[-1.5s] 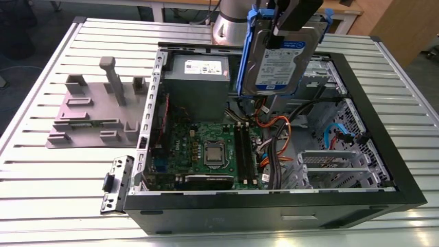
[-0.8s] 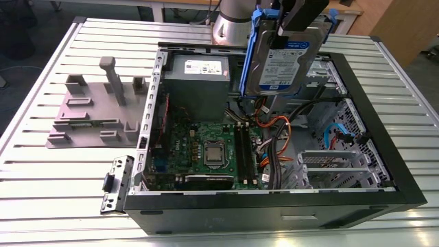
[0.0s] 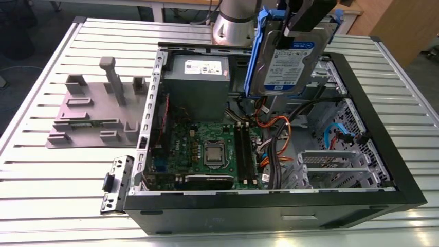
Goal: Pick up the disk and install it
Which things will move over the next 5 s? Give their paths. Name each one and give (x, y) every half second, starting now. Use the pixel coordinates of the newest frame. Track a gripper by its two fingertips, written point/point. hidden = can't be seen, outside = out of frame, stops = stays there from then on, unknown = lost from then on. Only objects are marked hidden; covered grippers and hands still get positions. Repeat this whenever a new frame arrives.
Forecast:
hard drive in blue caddy: (289, 53) (293, 53) (296, 53) (300, 54) (303, 54) (306, 54) (309, 54) (312, 54) (315, 55) (318, 55) (321, 55)
black robot gripper: (284, 48)/(282, 40) (288, 48)/(286, 40) (291, 49)/(289, 40) (295, 49)/(293, 40) (298, 49)/(296, 40) (301, 49)/(299, 41) (304, 49)/(302, 41) (308, 50)/(305, 41) (311, 50)/(308, 42) (314, 50)/(312, 42) (318, 50)/(315, 42)

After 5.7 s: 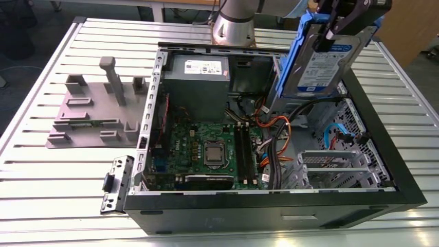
hard drive in blue caddy: (326, 55) (329, 55) (332, 56) (335, 56) (338, 56) (341, 56) (343, 56) (346, 56) (349, 56) (351, 57) (352, 57)
black robot gripper: (322, 51)/(320, 43) (325, 51)/(323, 43) (329, 51)/(326, 43) (332, 51)/(329, 43) (335, 52)/(332, 43) (338, 52)/(334, 44) (341, 52)/(337, 44) (343, 53)/(340, 44) (346, 53)/(343, 45) (348, 53)/(344, 45) (350, 53)/(346, 45)

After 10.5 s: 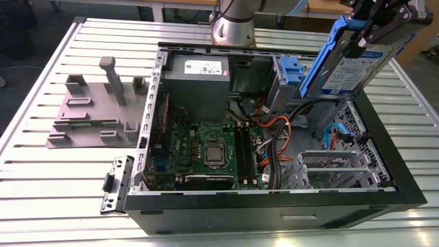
hard drive in blue caddy: (355, 60) (353, 60) (352, 61) (351, 61) (349, 61) (346, 61) (343, 61) (341, 61) (338, 61) stops
black robot gripper: (352, 57)/(348, 49) (350, 57)/(347, 49) (349, 58)/(345, 50) (348, 58)/(344, 50) (345, 58)/(342, 50) (342, 58)/(339, 50) (339, 58)/(336, 50) (337, 58)/(333, 50) (333, 58)/(330, 50) (331, 58)/(328, 50) (329, 58)/(326, 50)

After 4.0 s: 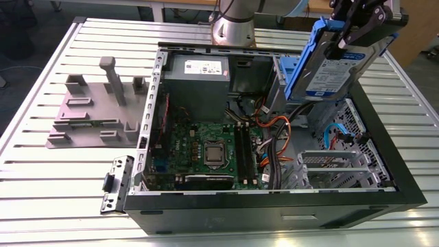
hard drive in blue caddy: (338, 61) (336, 61) (335, 61) (333, 61) (330, 61) (327, 62) (325, 64) (323, 66) (322, 69) (323, 72) (323, 74)
black robot gripper: (333, 58)/(330, 50) (331, 58)/(328, 50) (329, 58)/(326, 50) (327, 58)/(324, 50) (324, 59)/(321, 51) (321, 60)/(318, 51) (318, 61)/(316, 53) (316, 64)/(313, 55) (316, 67)/(313, 58) (316, 70)/(313, 61) (316, 72)/(313, 63)

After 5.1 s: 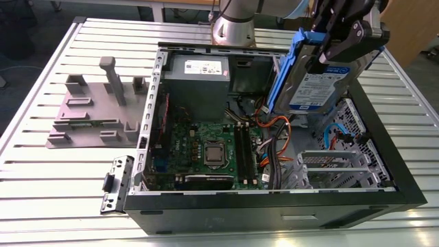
hard drive in blue caddy: (323, 74) (324, 77) (325, 79) (325, 81) (326, 82) (326, 82) (327, 83) (327, 85) stops
black robot gripper: (316, 73)/(313, 64) (316, 75)/(314, 66) (317, 78)/(314, 69) (318, 80)/(315, 70) (318, 81)/(315, 71) (318, 82)/(316, 72) (318, 83)/(316, 73) (319, 85)/(316, 75) (320, 86)/(317, 77) stops

